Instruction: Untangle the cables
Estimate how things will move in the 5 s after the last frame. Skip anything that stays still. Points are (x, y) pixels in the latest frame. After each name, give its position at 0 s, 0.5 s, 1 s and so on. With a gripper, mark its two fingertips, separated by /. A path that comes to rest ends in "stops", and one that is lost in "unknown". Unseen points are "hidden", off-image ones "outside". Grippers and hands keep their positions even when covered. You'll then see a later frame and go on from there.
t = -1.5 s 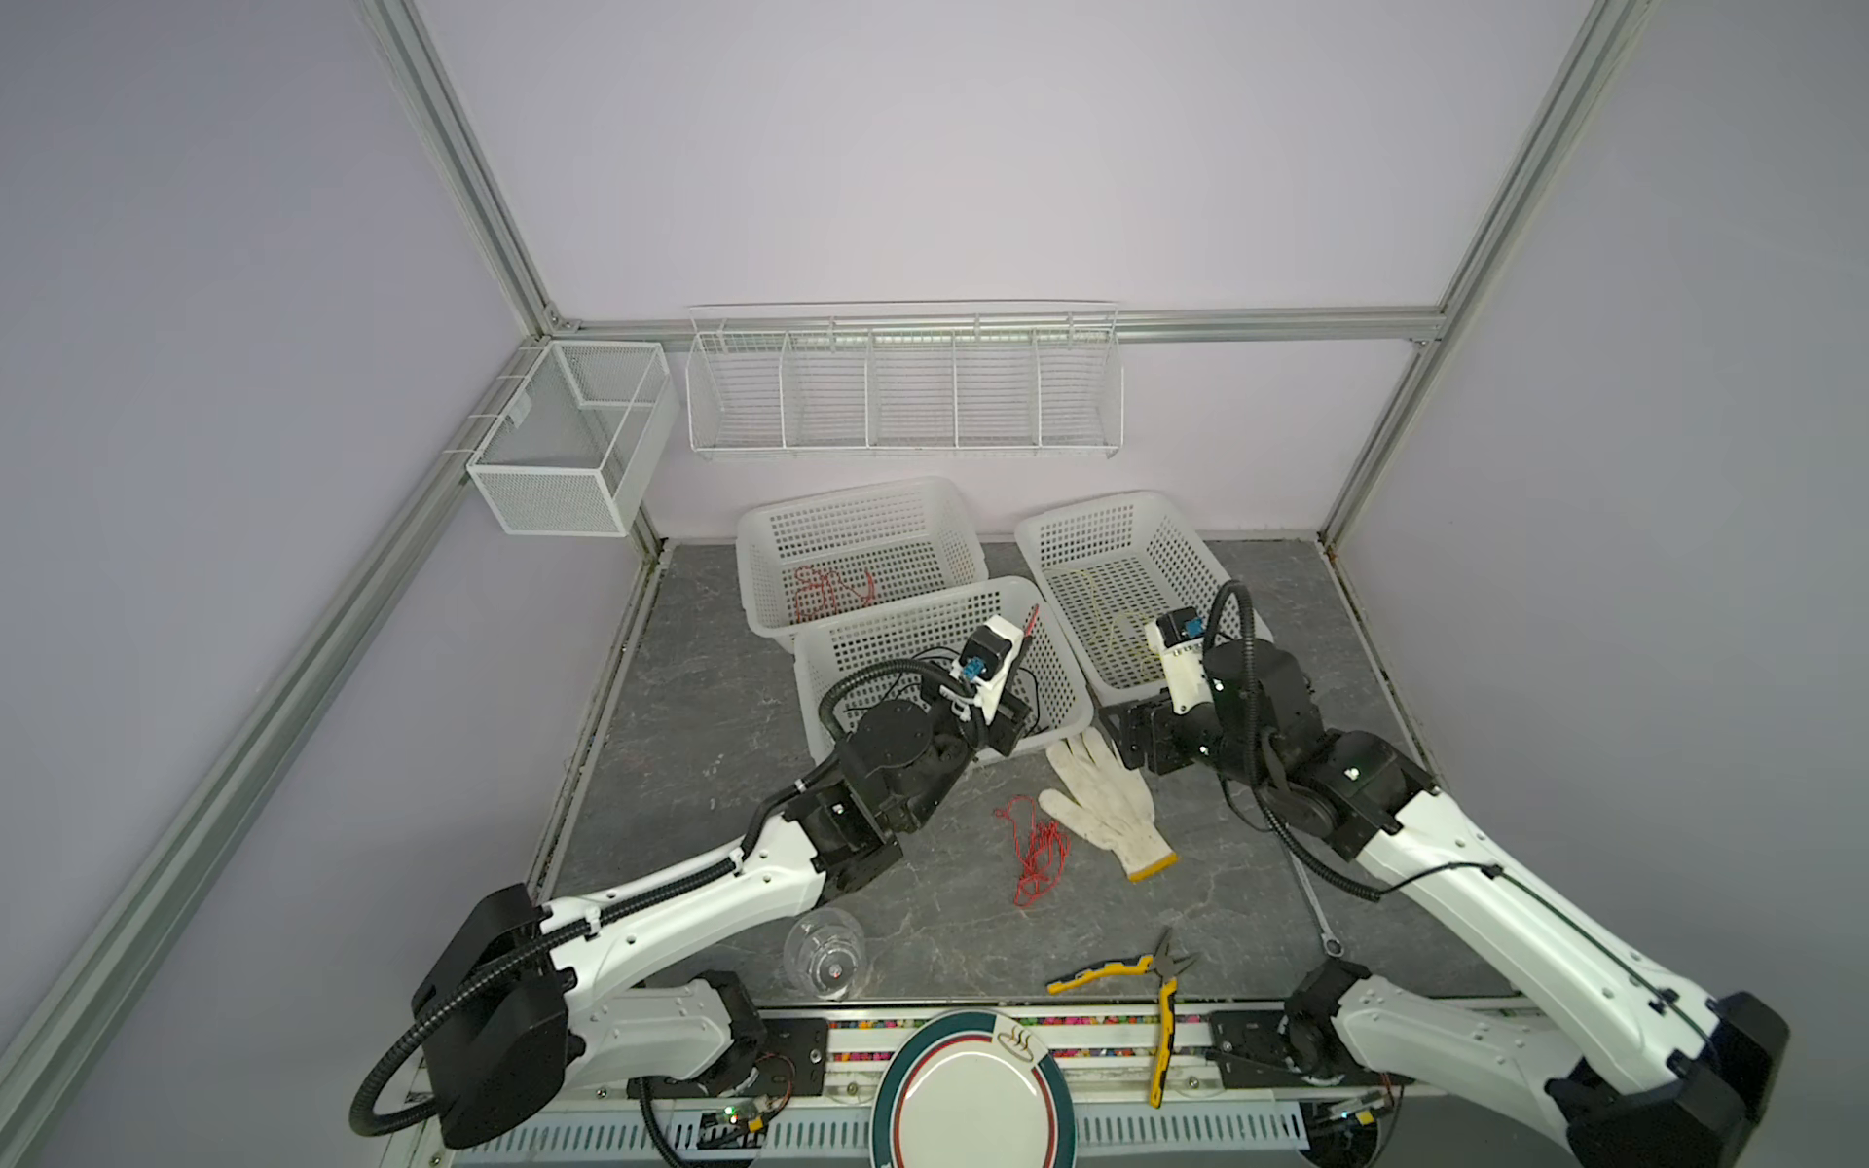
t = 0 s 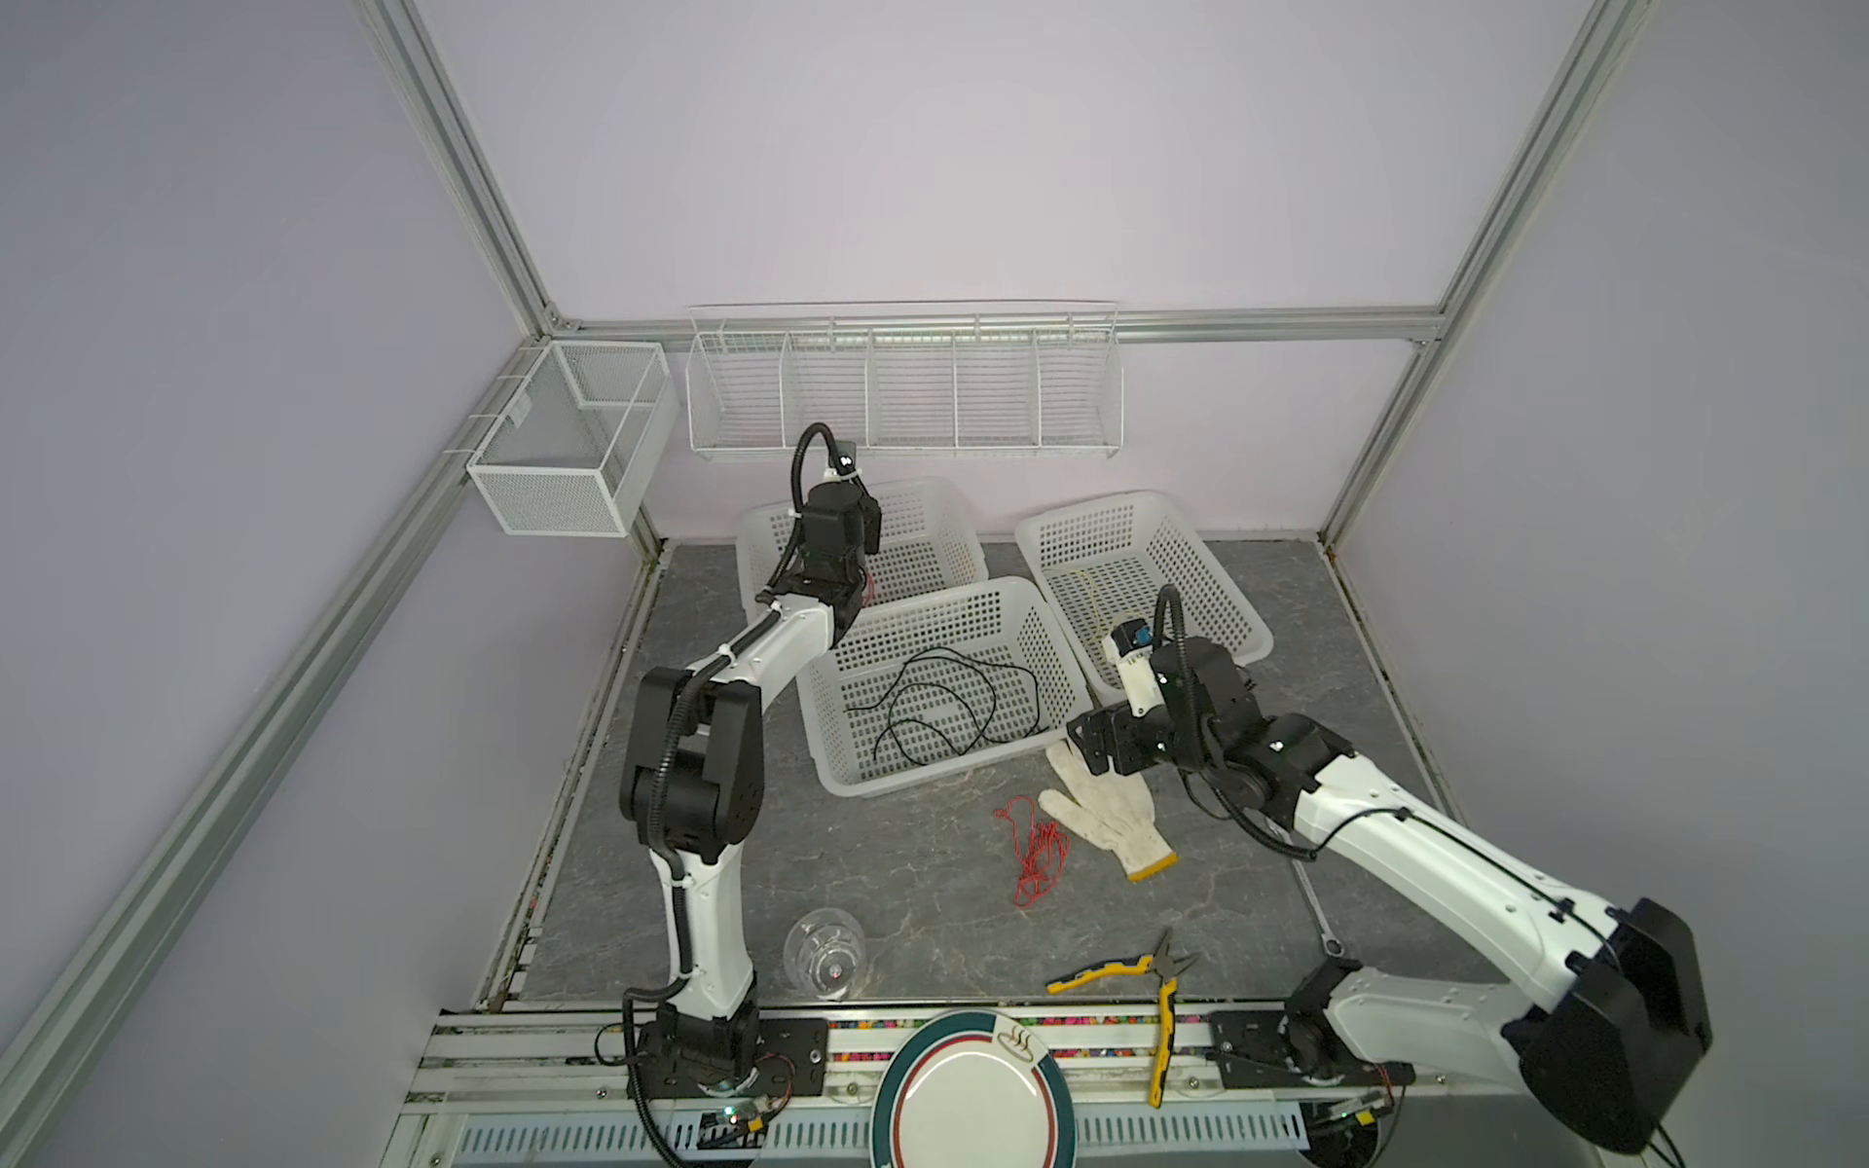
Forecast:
tangled red cable: (1034, 853) (1034, 853) (1034, 853) (1034, 853) (1029, 854) (1024, 850) (1038, 812) (1050, 765) (1062, 745) (1060, 738) (1048, 733)
left gripper: (861, 552)/(873, 555) (861, 569)/(879, 572) (887, 591)/(909, 597) (943, 642)/(961, 657) (941, 682)/(960, 692) (934, 687)/(955, 695) (959, 702)/(975, 711) (988, 738)/(1001, 755) (1002, 746)/(1015, 759) (1013, 733)/(1023, 742) (1005, 721)/(1013, 730)
right gripper: (1069, 727)/(1089, 768) (1063, 727)/(1083, 768) (1063, 757)/(1083, 797) (1057, 821)/(1075, 858) (1037, 840)/(1049, 867) (1040, 841)/(1049, 854) (1059, 800)/(1067, 812) (1075, 750)/(1082, 762) (1085, 730)/(1092, 742) (1079, 723)/(1088, 733) (1072, 715)/(1080, 727)

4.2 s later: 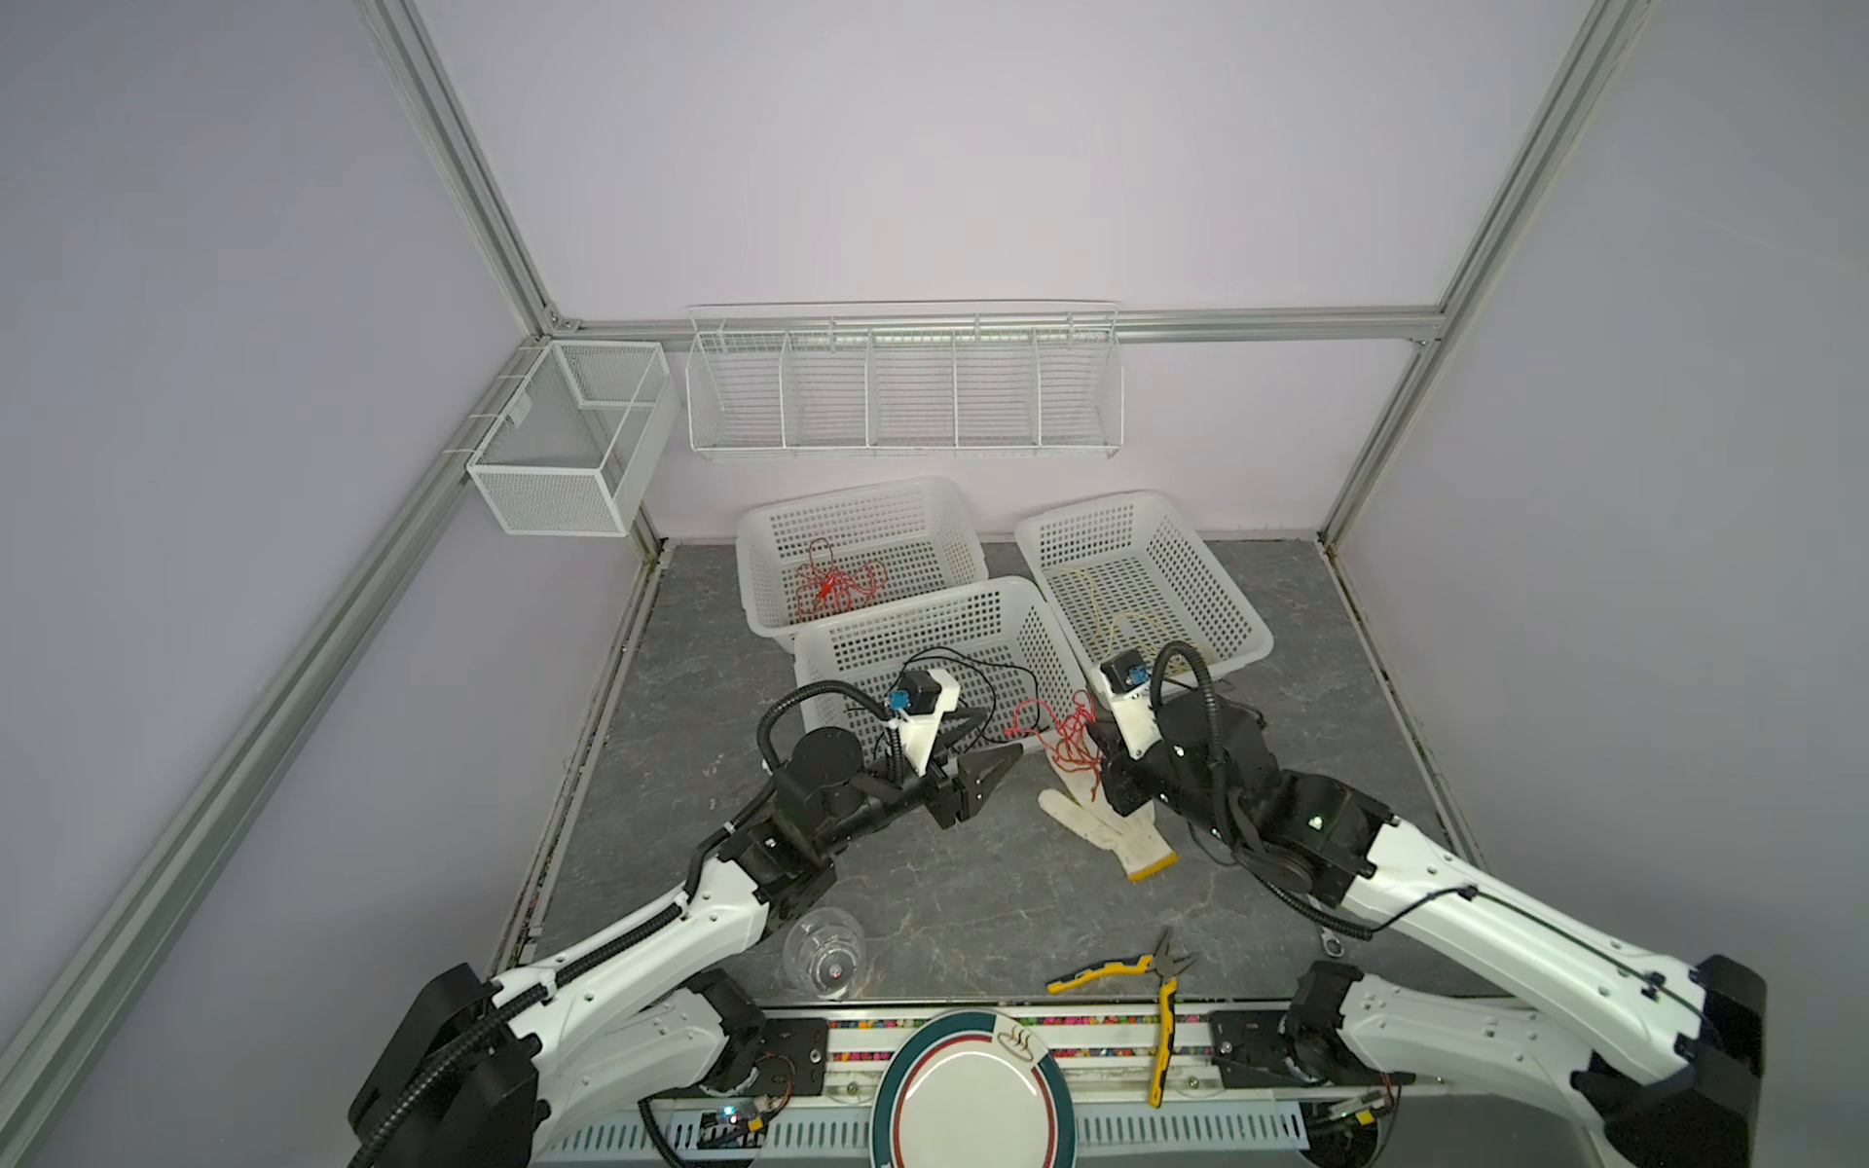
tangled red cable: (1069, 739) (1054, 737) (1030, 715) (984, 669) (909, 587) (885, 585) stops
left gripper: (1010, 745)/(1022, 753) (1015, 726)/(1024, 735) (983, 712)/(992, 719) (929, 689)/(940, 692) (874, 614)/(885, 621) (862, 592)/(872, 603) (863, 583)/(871, 602) (851, 607)/(866, 631) (710, 680)/(773, 689) (657, 735)/(737, 717) (672, 723)/(755, 694)
right gripper: (1089, 724)/(1098, 736) (1073, 722)/(1081, 732) (1073, 713)/(1085, 733) (1075, 707)/(1098, 748) (1073, 706)/(1095, 750) (1094, 719)/(1112, 761) (1119, 721)/(1131, 762) (1156, 711)/(1174, 748) (1213, 716)/(1289, 735) (1221, 720)/(1317, 728) (1220, 705)/(1303, 711)

